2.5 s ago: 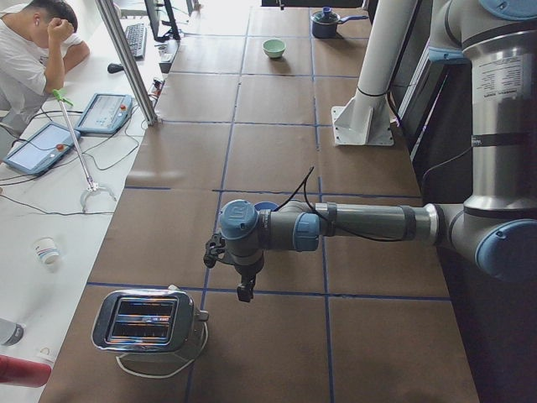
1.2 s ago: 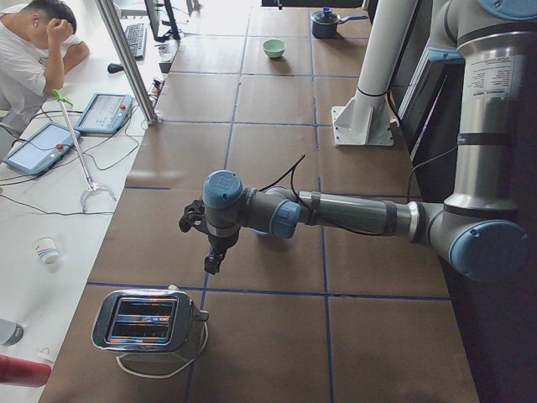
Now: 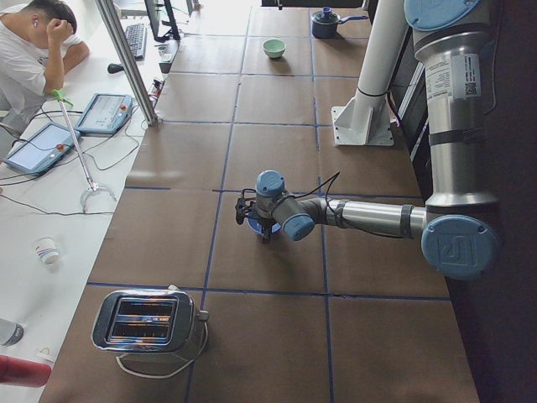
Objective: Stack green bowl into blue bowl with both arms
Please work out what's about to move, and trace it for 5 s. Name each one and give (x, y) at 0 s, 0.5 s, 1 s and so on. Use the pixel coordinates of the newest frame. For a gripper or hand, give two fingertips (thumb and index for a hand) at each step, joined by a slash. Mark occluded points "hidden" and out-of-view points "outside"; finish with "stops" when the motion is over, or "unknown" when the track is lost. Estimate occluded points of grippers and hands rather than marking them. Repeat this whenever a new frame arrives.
blue bowl: (264, 220) (263, 185) (261, 150) (261, 122) (266, 117) stops
person's hand: (55, 20)/(63, 22) (55, 20)/(63, 22) (55, 20)/(62, 21) (55, 20)/(62, 21) (55, 19)/(63, 21) (54, 20)/(60, 20) (50, 19)/(56, 18) (44, 17)/(51, 14) stops
robot's left gripper: (267, 241)/(268, 225) (268, 233)/(268, 231) (256, 185)/(256, 184) (265, 130)/(265, 129) (269, 127)/(269, 127) (269, 127)/(269, 125) (261, 134)/(260, 119) (230, 185)/(237, 165) (230, 264)/(241, 238) (248, 282)/(254, 252) (248, 281)/(254, 252)
robot's right gripper: (279, 12)/(276, 5) (279, 12)/(276, 6) (279, 12)/(276, 6) (279, 12)/(276, 6) (279, 12)/(276, 6) (279, 12)/(276, 6) (273, 11)/(270, 5) (269, 13)/(267, 7) (269, 13)/(267, 7) (269, 16)/(267, 9) (270, 33)/(269, 27)

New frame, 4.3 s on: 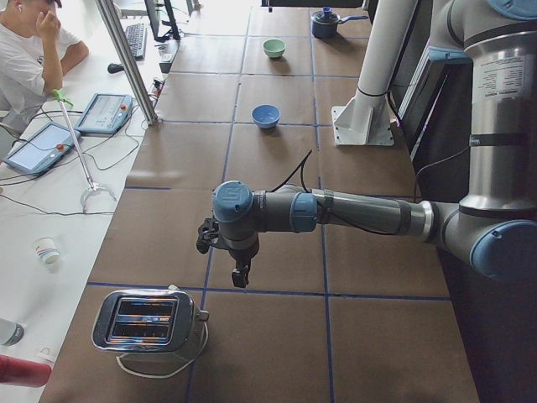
green bowl: (274, 49) (274, 49) (274, 49) (273, 49) (271, 50) (257, 52) (261, 76) (265, 100) (265, 108) (265, 111) (265, 113)
robot's right gripper: (269, 14)/(267, 7) (269, 25)/(268, 19) (273, 43)/(272, 36) (272, 47)/(272, 44) (271, 46)/(271, 46) (258, 48)/(259, 48) (258, 71)/(259, 70) (270, 95)/(270, 94) (271, 103)/(271, 102) (269, 105)/(269, 105) (270, 108)/(271, 107)

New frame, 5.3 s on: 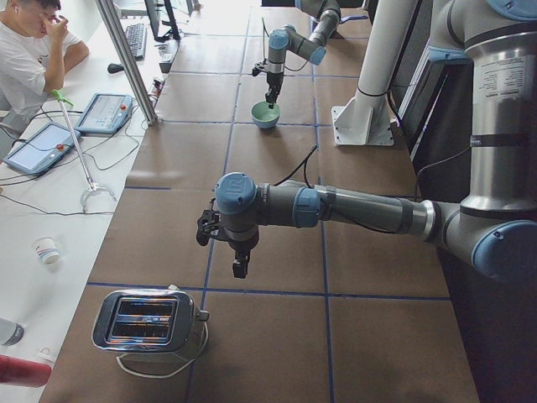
person's hand: (46, 23)/(42, 14) (48, 23)/(48, 16) (50, 23)/(53, 18) (47, 22)/(51, 17) (43, 21)/(47, 14) (41, 21)/(44, 13) (42, 22)/(43, 14) (41, 22)/(41, 13) (38, 21)/(39, 11) stops
robot's left gripper: (244, 273)/(250, 243) (245, 273)/(250, 243) (247, 276)/(251, 247) (249, 289)/(253, 259) (254, 291)/(258, 262) (261, 285)/(264, 255) stops
robot's right gripper: (271, 108)/(272, 106) (260, 98)/(267, 90) (245, 67)/(249, 57) (248, 25)/(246, 17) (266, 10)/(264, 3) (273, 10)/(271, 3) stops

